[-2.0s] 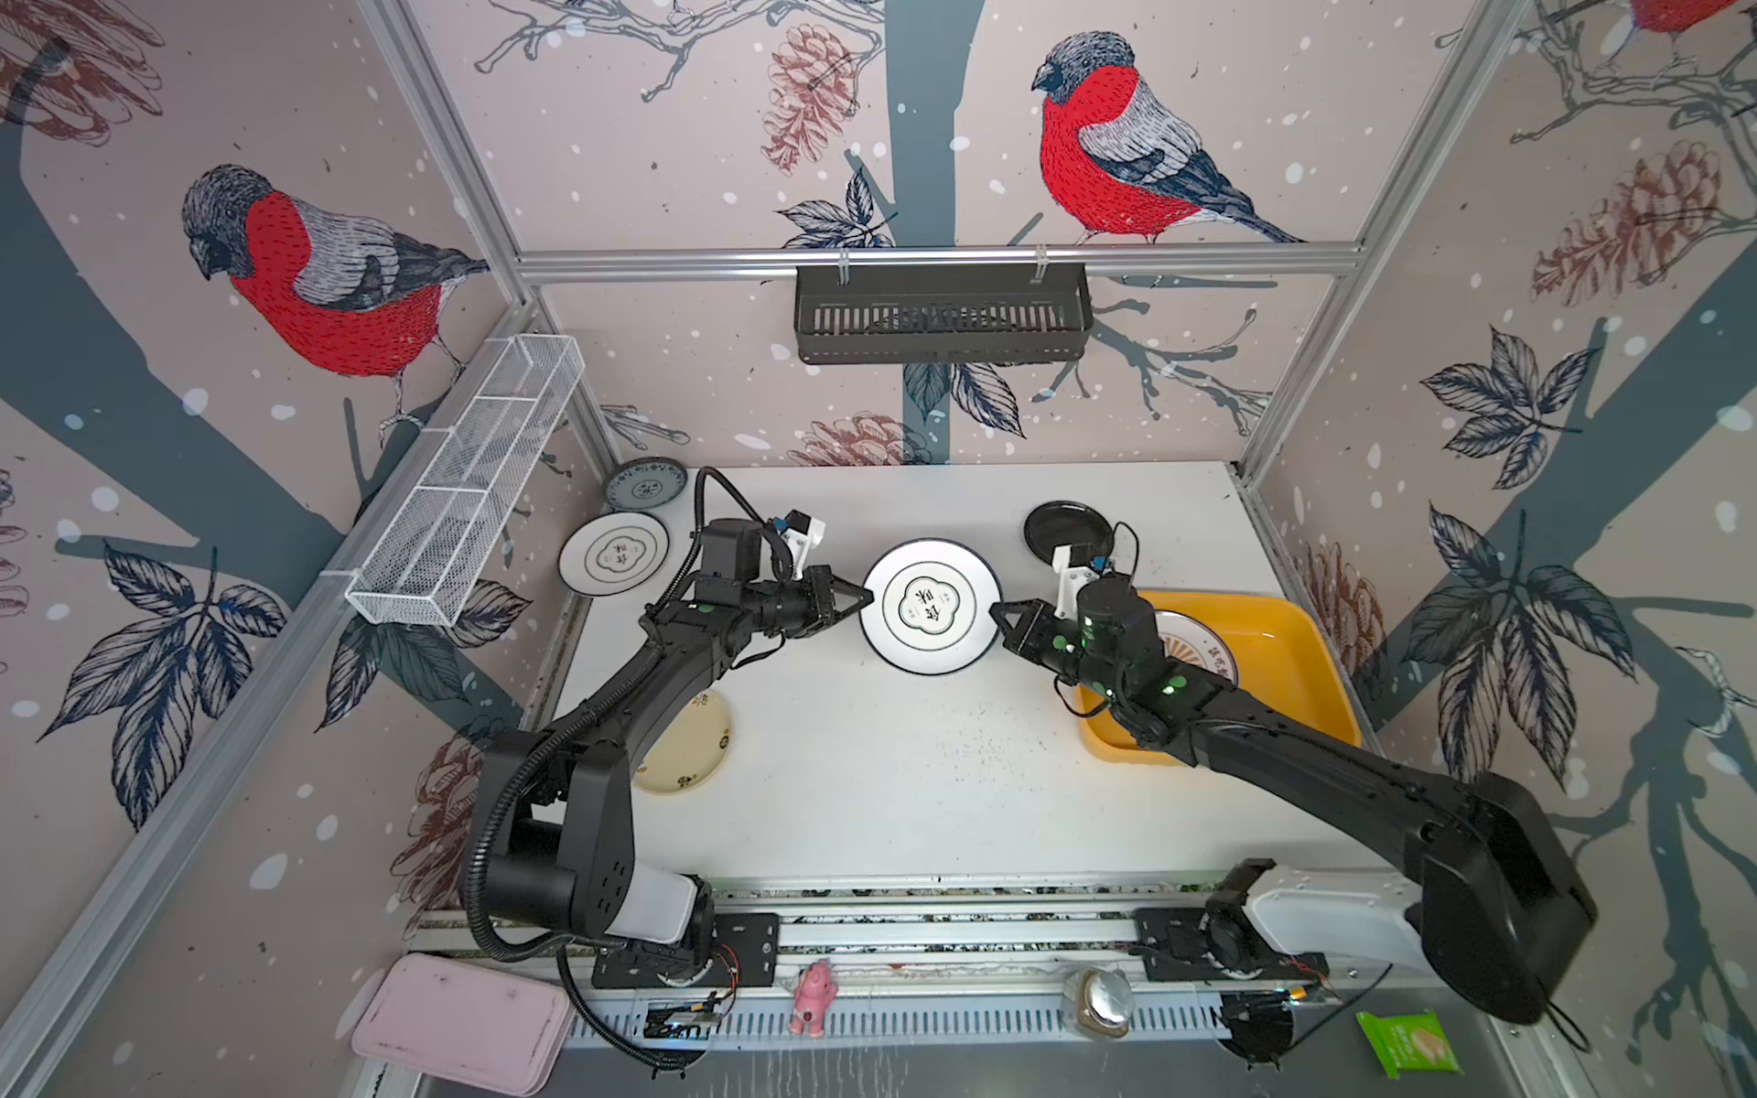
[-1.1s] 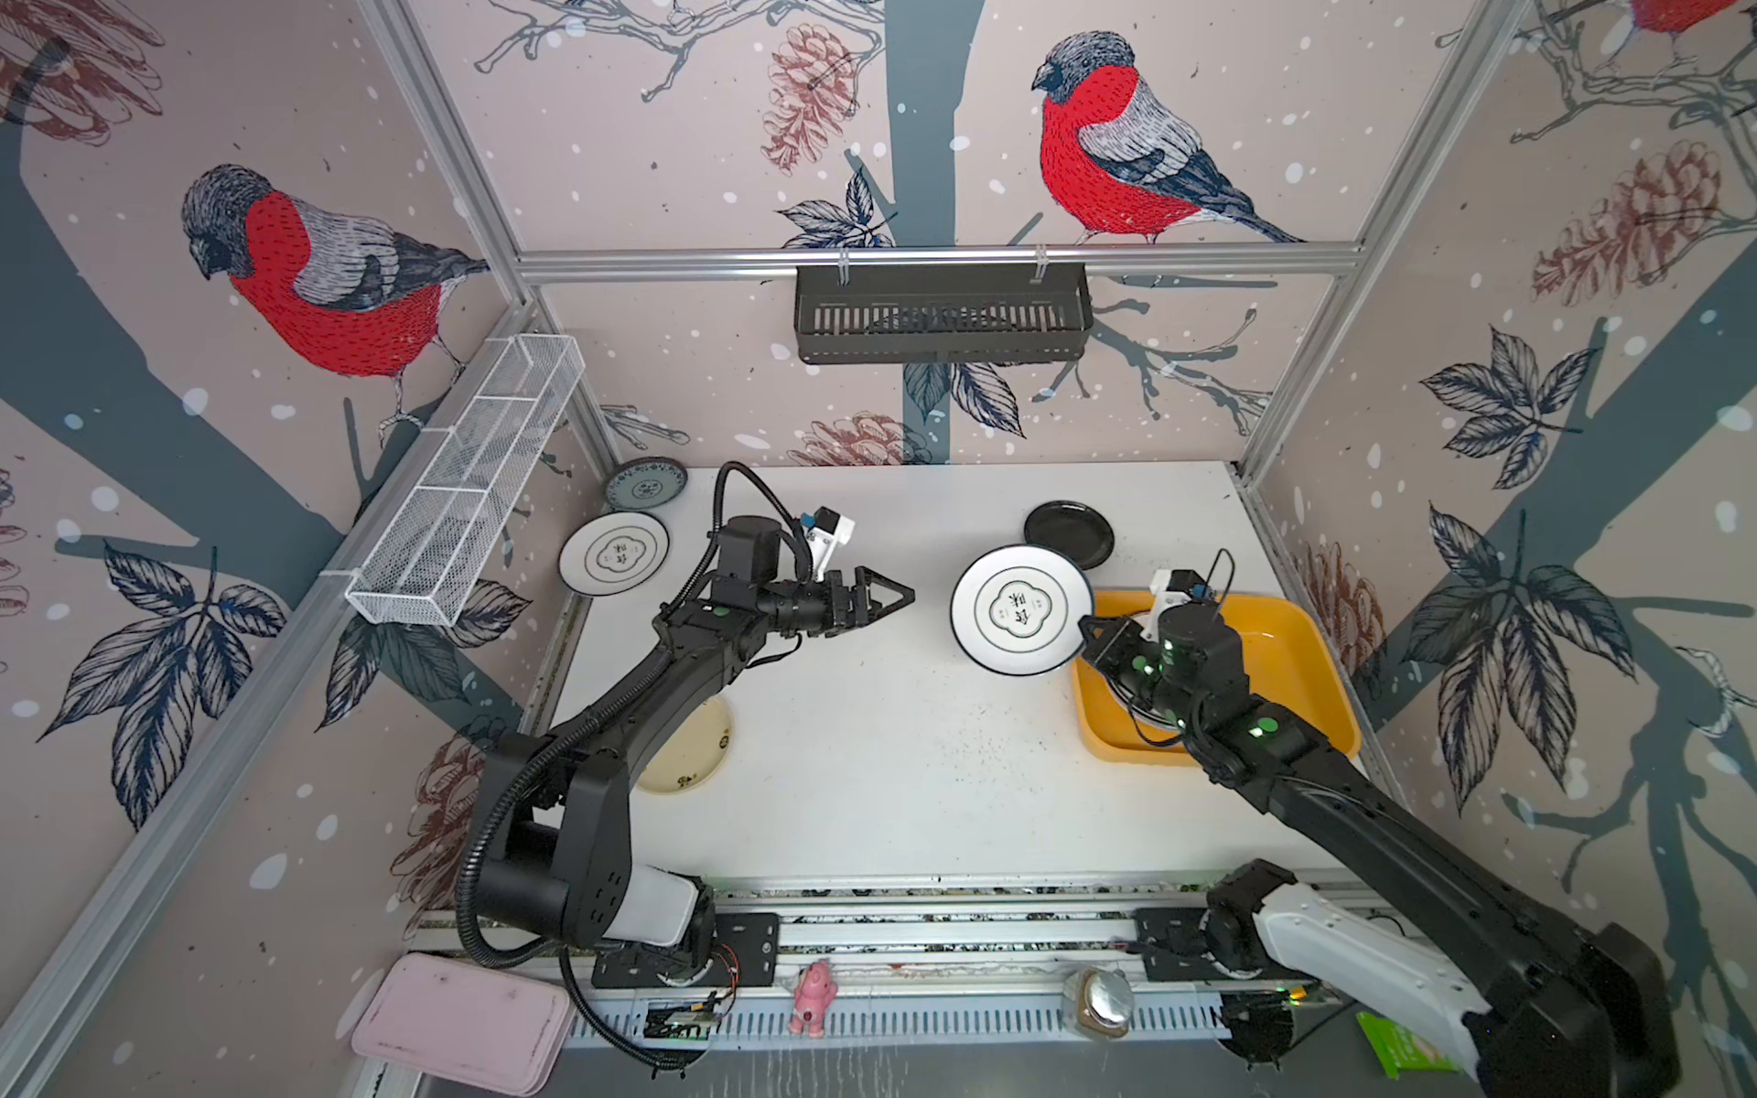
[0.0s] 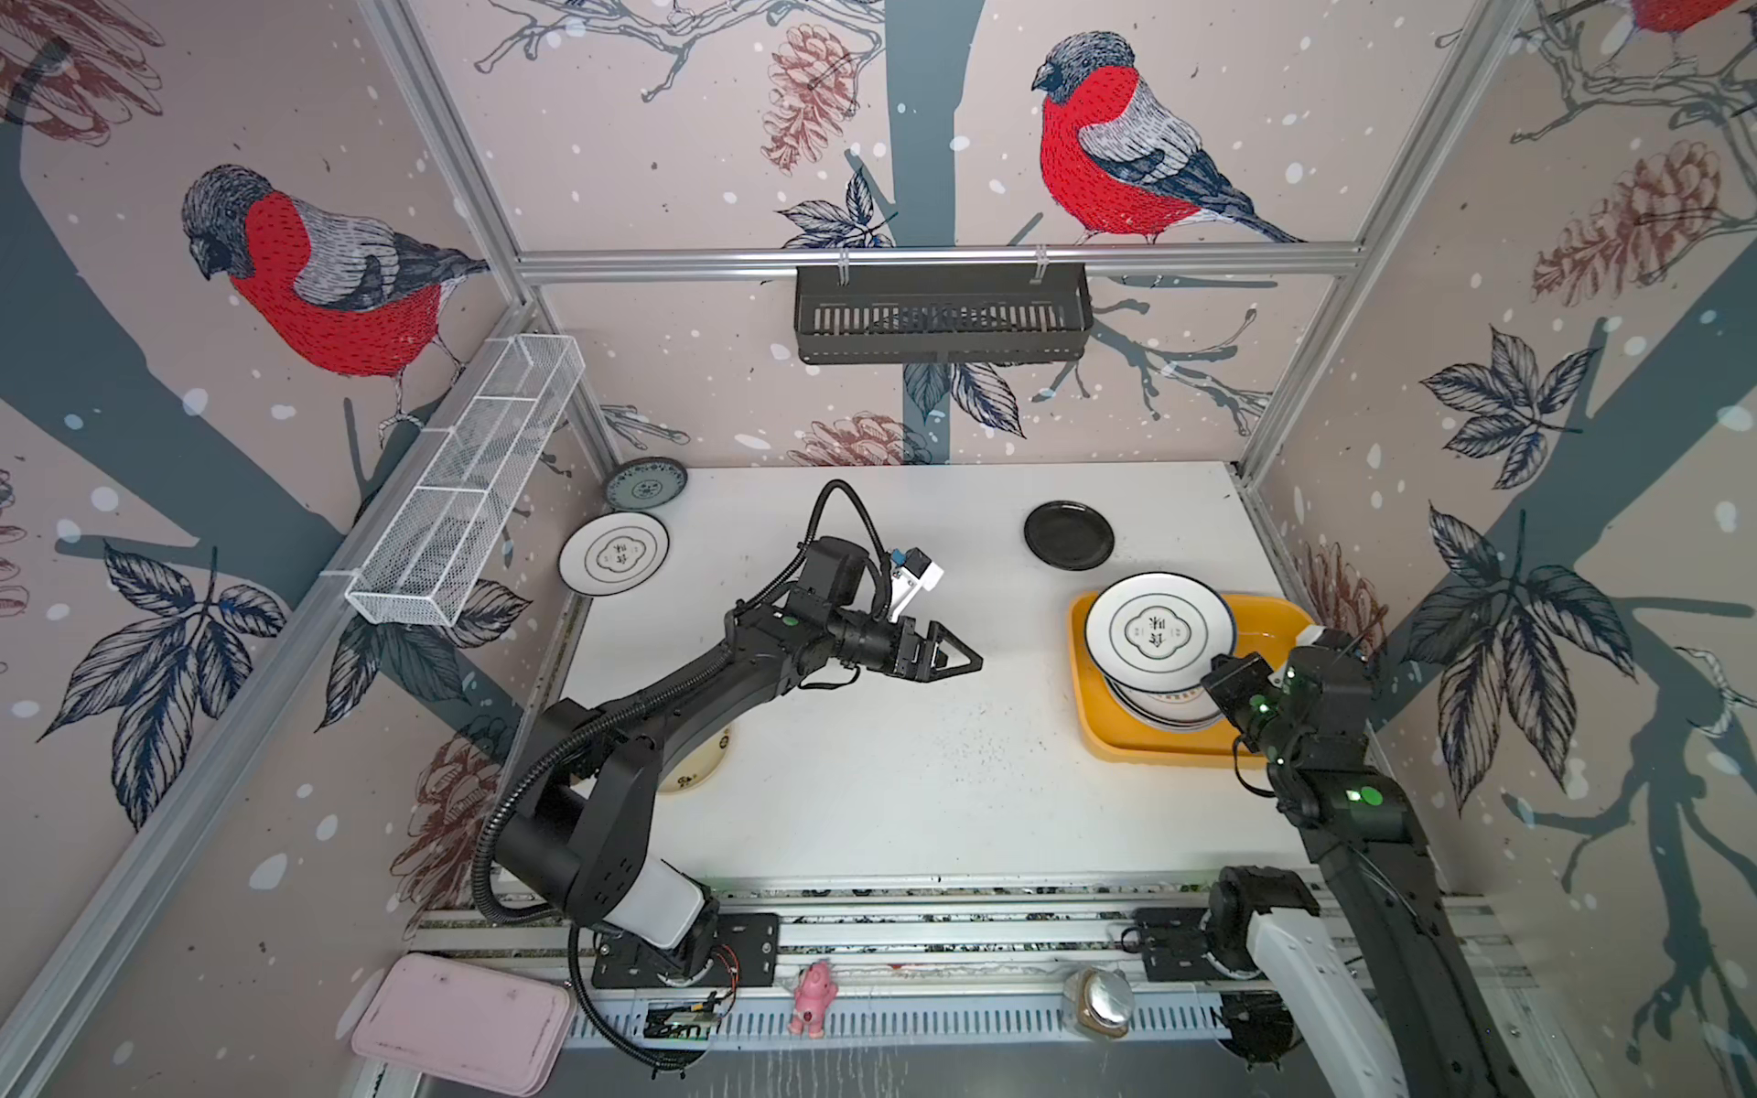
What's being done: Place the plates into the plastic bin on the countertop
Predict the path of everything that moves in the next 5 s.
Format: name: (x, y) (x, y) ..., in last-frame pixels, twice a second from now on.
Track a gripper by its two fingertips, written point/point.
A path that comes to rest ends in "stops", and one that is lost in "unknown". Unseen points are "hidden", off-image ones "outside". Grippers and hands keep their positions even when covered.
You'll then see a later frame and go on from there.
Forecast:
robot's left gripper: (948, 660)/(980, 664) (947, 654)/(981, 661) (944, 651)/(980, 659) (937, 649)/(976, 659) (934, 648)/(975, 658) (931, 645)/(972, 656) (912, 635)/(956, 642) (853, 615)/(901, 605) (771, 612)/(820, 585) (692, 623)/(732, 580) (653, 636)/(679, 583)
robot's right gripper: (1215, 656)/(1216, 657) (1233, 666)/(1234, 668) (1240, 690)/(1241, 691) (1233, 691)/(1233, 693) (1232, 682)/(1233, 684) (1229, 678)/(1237, 691) (1225, 658)/(1253, 697) (1180, 611)/(1223, 651) (1087, 608)/(1129, 630) (980, 615)/(1022, 615) (892, 631)/(931, 617)

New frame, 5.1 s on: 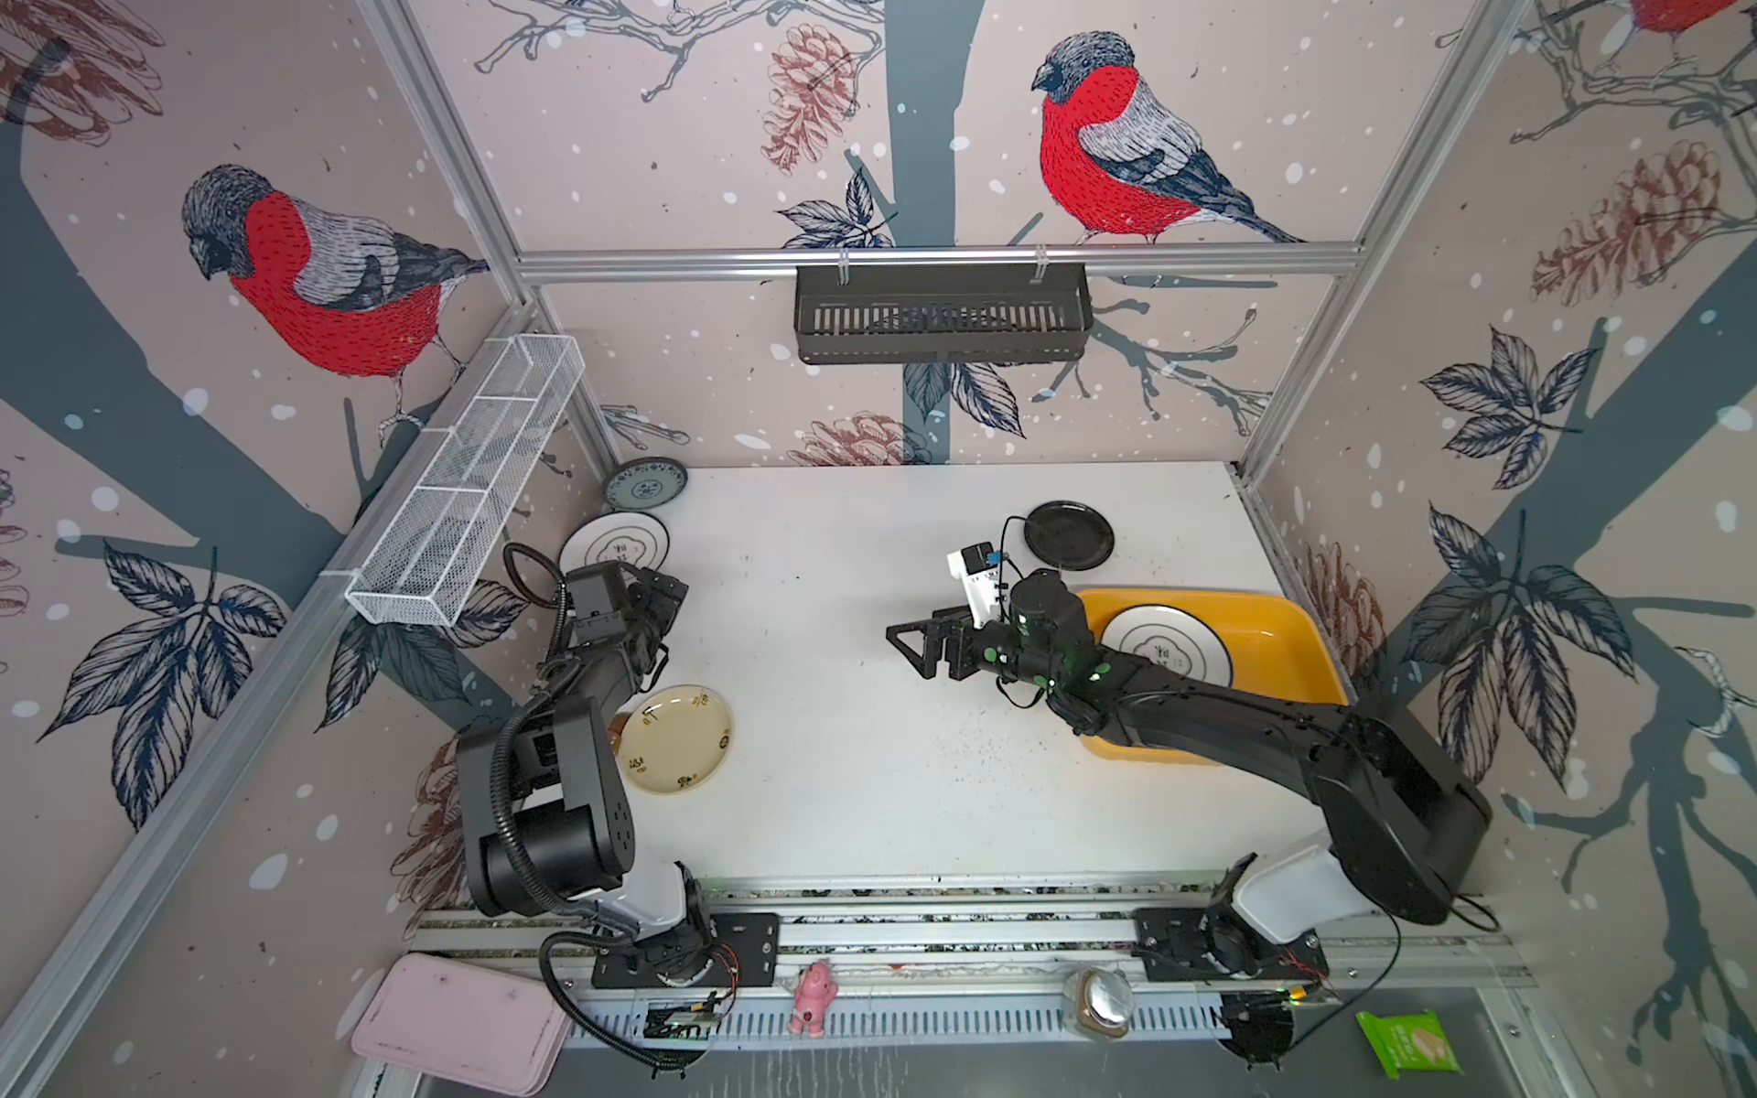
white plate with dark rim: (612, 552) (612, 552) (612, 552) (614, 549) (622, 546) (633, 562) (660, 578) (709, 571) (787, 554) (835, 564) (863, 579)
robot's left gripper: (651, 634)/(674, 580) (642, 624)/(649, 573) (631, 604)/(629, 561) (631, 592)/(629, 574) (632, 590)/(631, 587) (642, 606)/(641, 602) (661, 621)/(660, 617) (701, 611)/(701, 607) (757, 585)/(758, 583) (802, 614)/(803, 612) (821, 615)/(822, 613)
robot's right gripper: (889, 631)/(929, 616) (894, 624)/(933, 608) (900, 612)/(943, 600) (910, 595)/(954, 586) (931, 586)/(977, 581) (942, 596)/(988, 592) (961, 603)/(1006, 604) (965, 586)/(1011, 594) (948, 568)/(993, 583) (934, 572)/(977, 589) (916, 574)/(942, 585)

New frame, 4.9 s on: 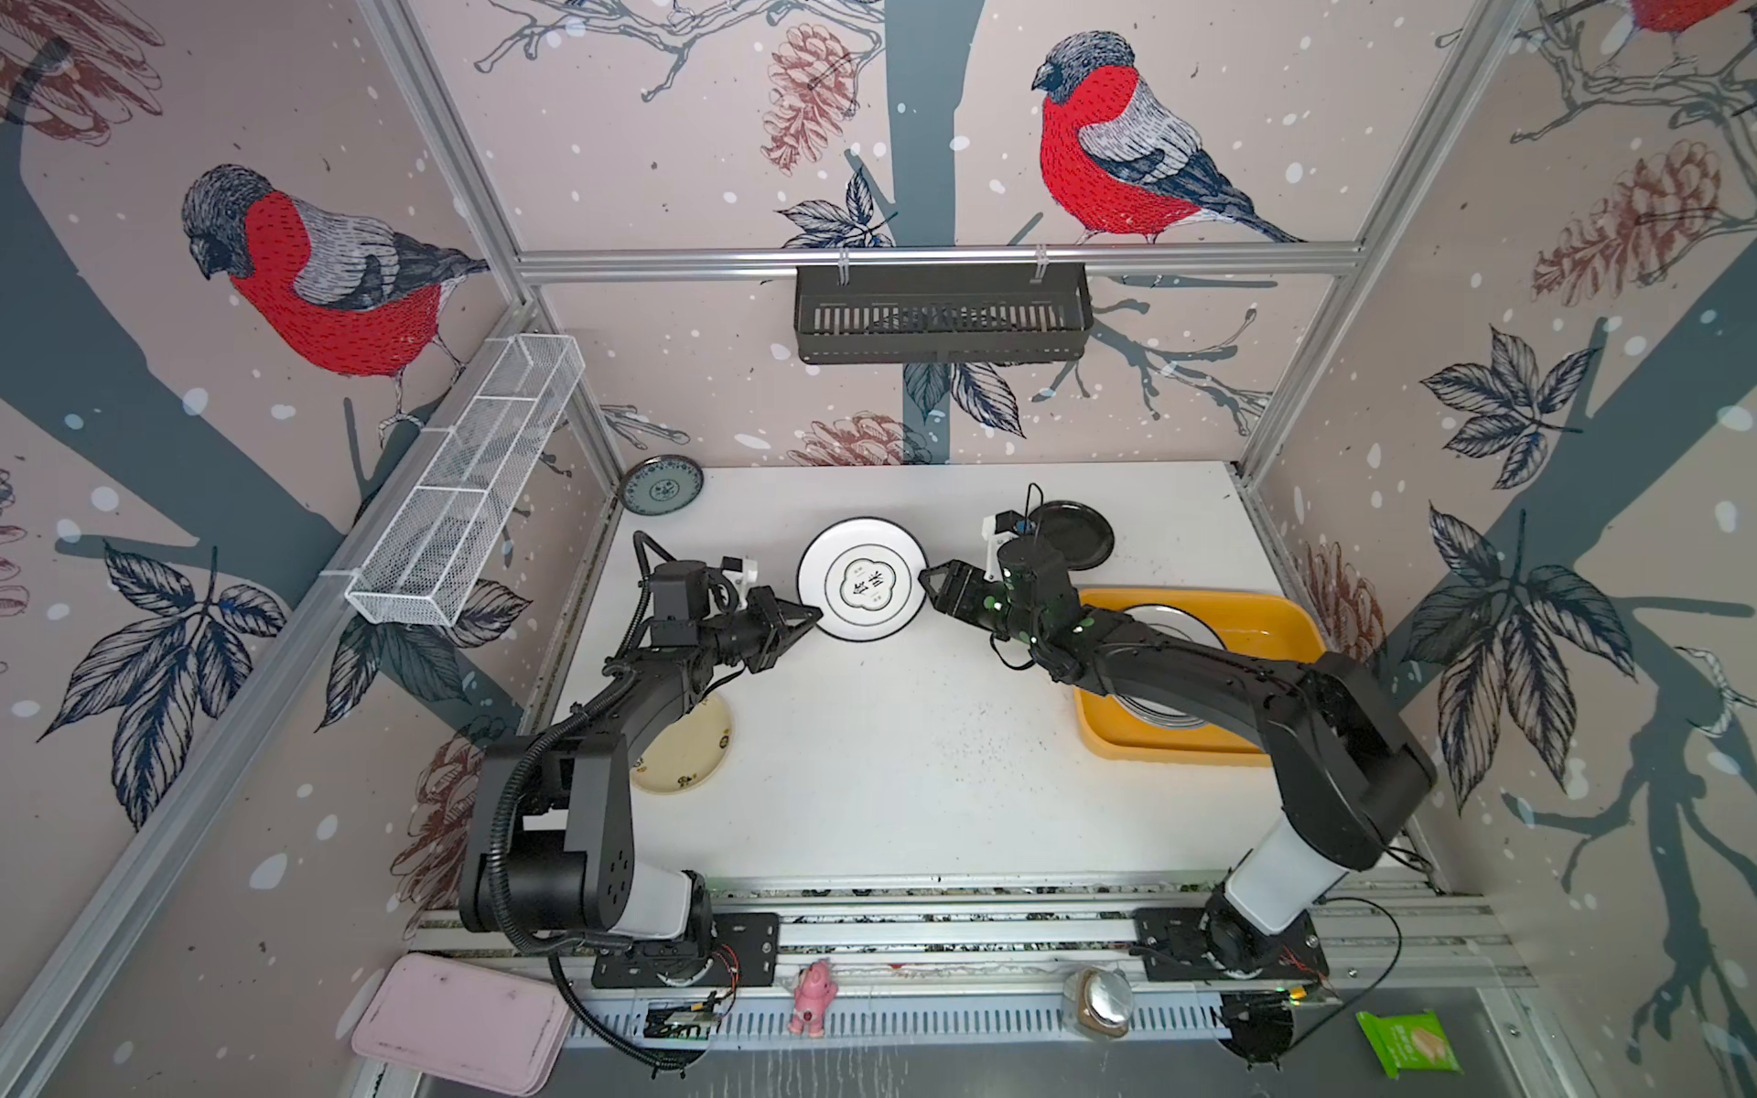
white plate with dark rim: (862, 579) (865, 580) (881, 583) (922, 585) (964, 587) (1027, 590) (1099, 611) (1141, 638) (1163, 658) stops
robot's left gripper: (820, 615)/(821, 613) (823, 617)/(824, 615) (821, 624)/(829, 605) (810, 622)/(831, 584) (849, 619)/(877, 593) (897, 638)/(925, 625) (927, 652)/(953, 645) stops
robot's right gripper: (921, 572)/(948, 584) (917, 585)/(922, 587) (918, 584)/(919, 585) (950, 586)/(952, 586) (1011, 593)/(1013, 595) (1077, 603)/(1078, 604) (1152, 628)/(1154, 629) (1196, 661)/(1198, 663) (1215, 685)/(1216, 687) stops

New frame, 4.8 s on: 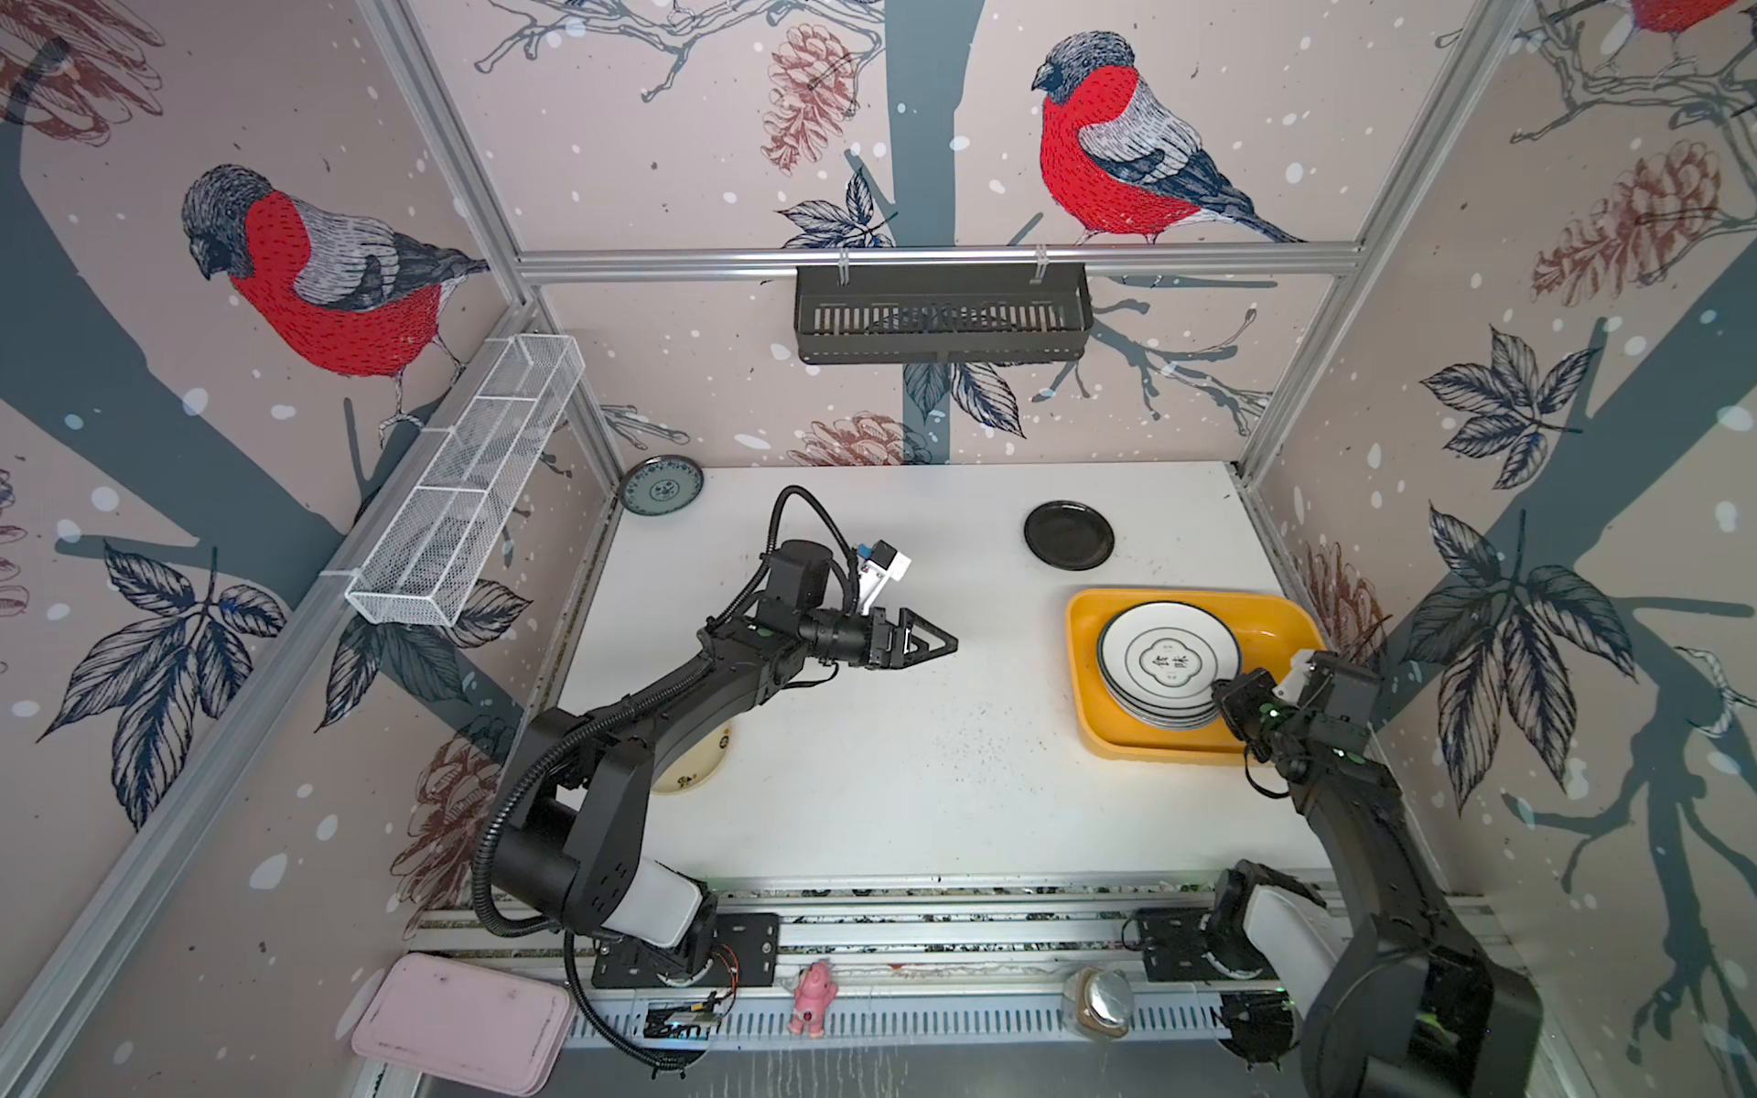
small cream plate: (675, 738) (675, 738) (675, 738) (675, 738) (675, 738) (675, 738) (675, 738) (677, 737) (688, 704) (696, 679) (699, 670)
robot's left gripper: (929, 648)/(955, 645) (925, 647)/(954, 644) (914, 642)/(948, 639) (828, 626)/(872, 605) (685, 650)/(731, 603) (611, 732)/(648, 665) (618, 796)/(654, 724) (659, 820)/(688, 748) (684, 760)/(715, 701) (694, 735)/(715, 690) (701, 725)/(708, 704)
robot's right gripper: (1217, 679)/(1218, 681) (1214, 675)/(1225, 692) (1208, 665)/(1234, 701) (1204, 619)/(1243, 663) (1103, 587)/(1147, 609) (1023, 569)/(1063, 580) (1002, 547)/(1040, 555) stops

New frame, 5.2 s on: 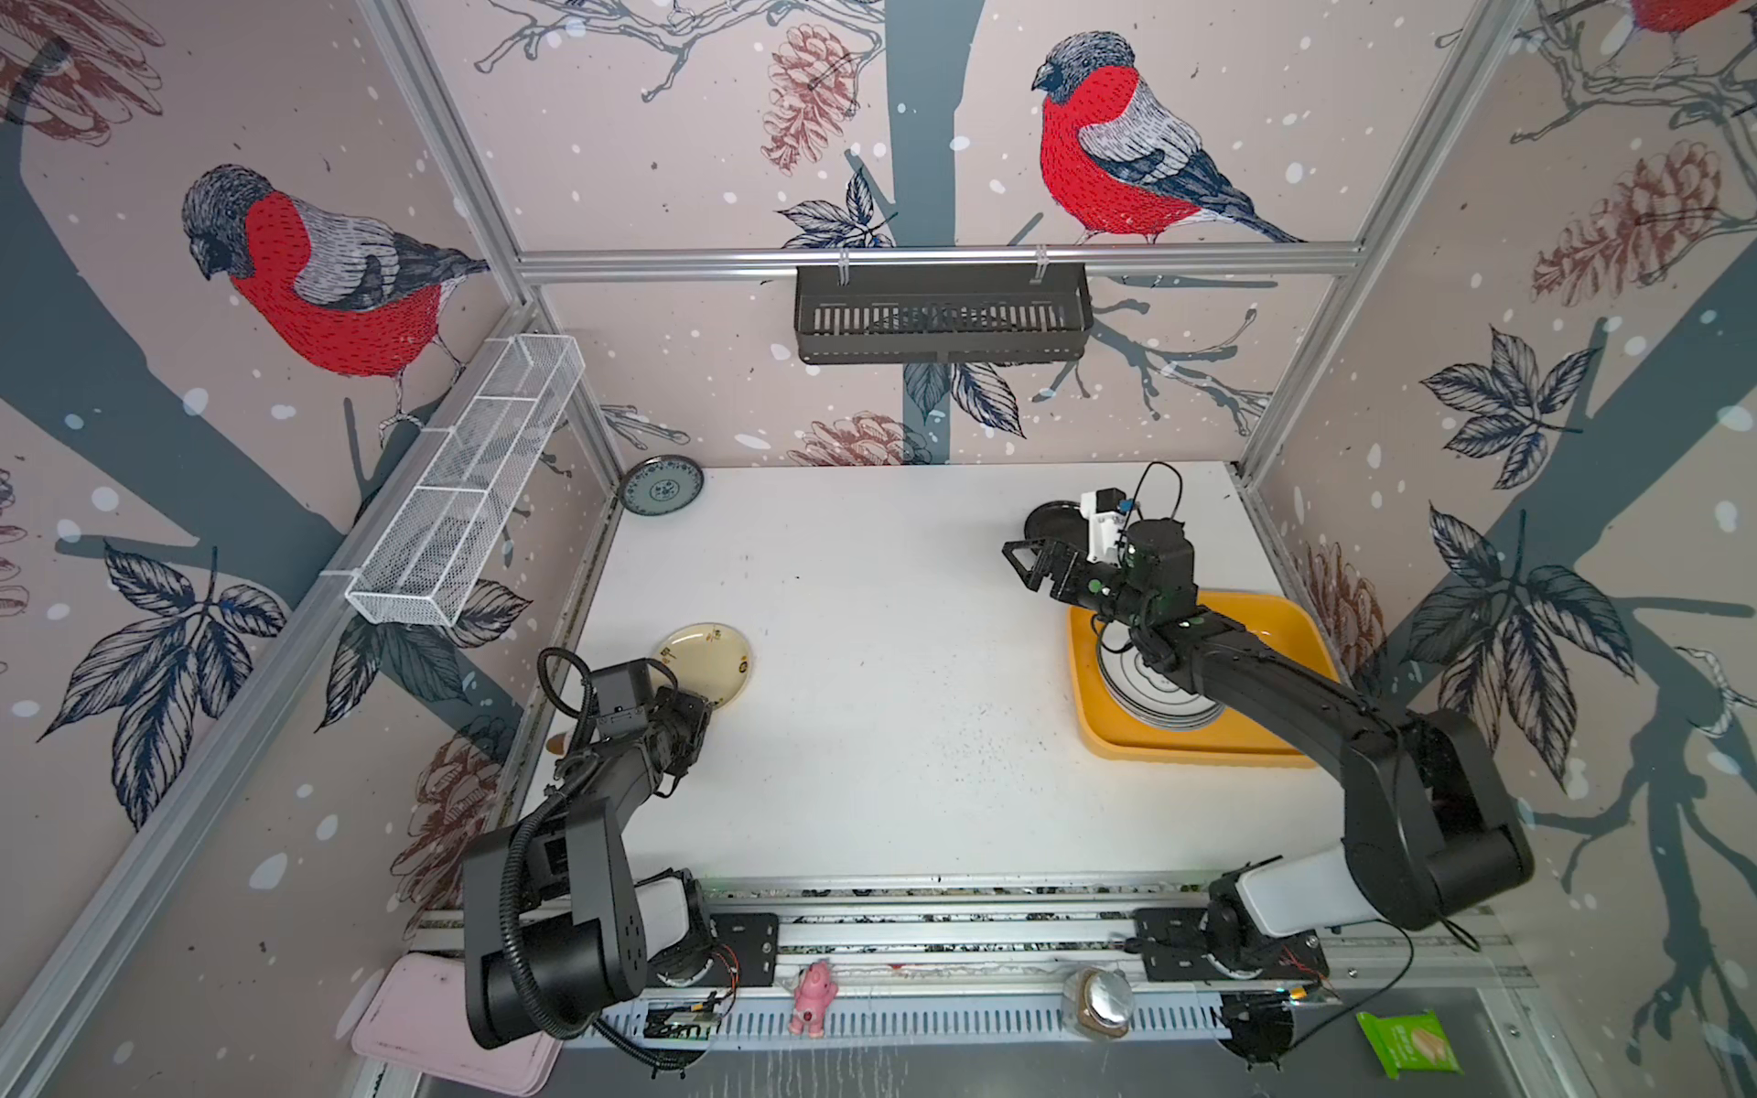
small cream plate: (700, 667) (725, 673) (744, 629) (824, 574) (893, 574) (908, 593) (909, 598) (909, 596) (921, 593) (990, 596) (1117, 612)
robot's left gripper: (702, 724)/(706, 710) (701, 718)/(701, 715) (712, 669)/(714, 666) (776, 596)/(779, 594) (852, 585)/(854, 584) (859, 607)/(861, 606) (859, 607)/(861, 606) (860, 608)/(862, 606) (850, 606)/(868, 593) (836, 601)/(866, 580) (878, 602)/(896, 587)
robot's right gripper: (1008, 546)/(1044, 558) (1010, 545)/(1047, 557) (1011, 548)/(1049, 560) (1021, 577)/(1055, 592) (1019, 575)/(1052, 590) (962, 586)/(990, 596) (956, 596)/(969, 600) (961, 600)/(962, 600) (964, 603)/(965, 603) (1030, 592)/(1032, 592) (1163, 638)/(1165, 639)

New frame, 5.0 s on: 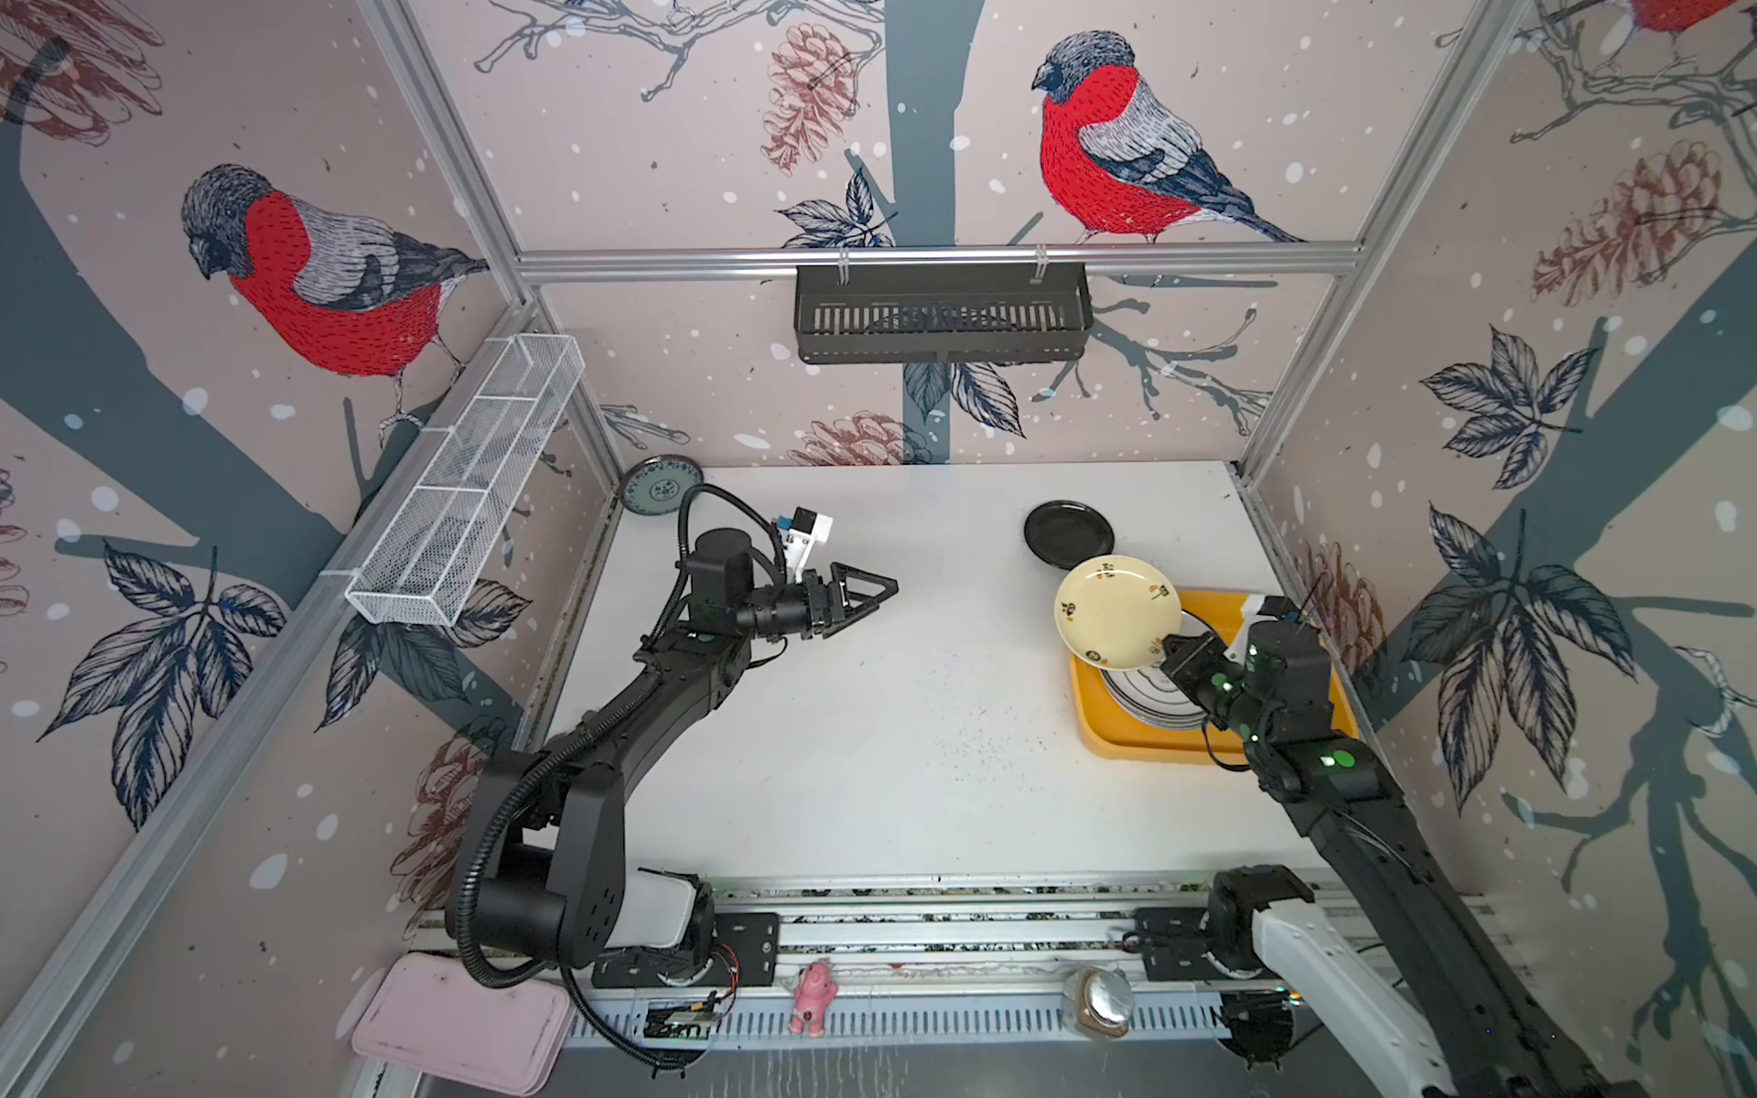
small cream plate: (1117, 612) (1154, 651) (1167, 664) stops
robot's left gripper: (878, 602)/(896, 587) (886, 606)/(902, 592) (885, 603)/(902, 592) (883, 603)/(902, 591) (882, 603)/(901, 591) (874, 599)/(894, 587) (833, 587)/(861, 569) (774, 598)/(810, 567) (707, 584)/(732, 539) (666, 555)/(681, 512) (659, 535)/(665, 506)
robot's right gripper: (1163, 638)/(1165, 639) (1208, 675)/(1209, 677) (1211, 687)/(1211, 688) (1208, 687)/(1210, 688) (1208, 682)/(1215, 691) (1205, 659)/(1234, 699) (1211, 636)/(1250, 685) (1194, 604)/(1235, 643) (1107, 582)/(1150, 602) (1043, 567)/(1089, 578) (1012, 556)/(1061, 568)

